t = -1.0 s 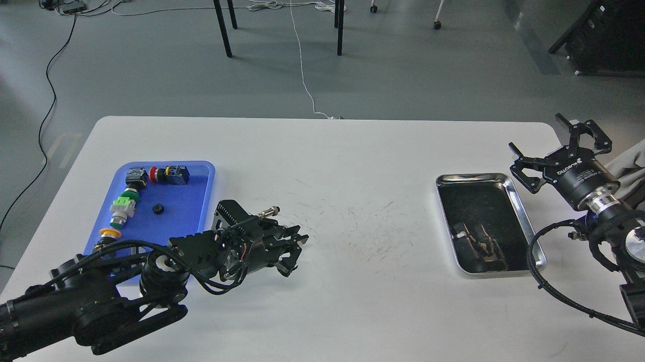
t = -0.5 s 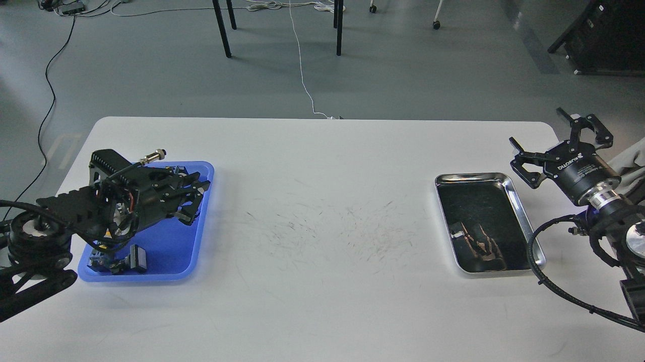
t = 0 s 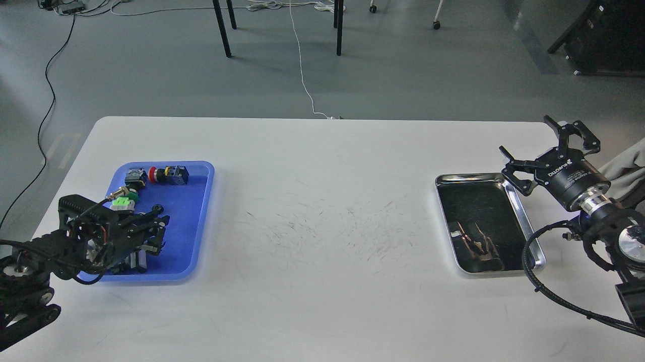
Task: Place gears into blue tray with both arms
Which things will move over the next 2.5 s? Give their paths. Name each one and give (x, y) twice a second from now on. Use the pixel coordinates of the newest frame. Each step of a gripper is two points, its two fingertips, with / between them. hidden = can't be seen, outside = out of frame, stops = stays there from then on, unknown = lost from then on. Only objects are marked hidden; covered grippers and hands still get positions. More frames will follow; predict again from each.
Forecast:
robot's left gripper: (164, 218)/(161, 217) (172, 222)/(153, 214) (175, 199)/(139, 186) (175, 50)/(151, 74) (165, 47)/(181, 88) (171, 56)/(195, 96)
robot's right gripper: (544, 118)/(503, 145) (544, 118)/(503, 146) (544, 117)/(503, 145) (543, 89)/(499, 121) (549, 75)/(503, 107) (565, 84)/(519, 113)

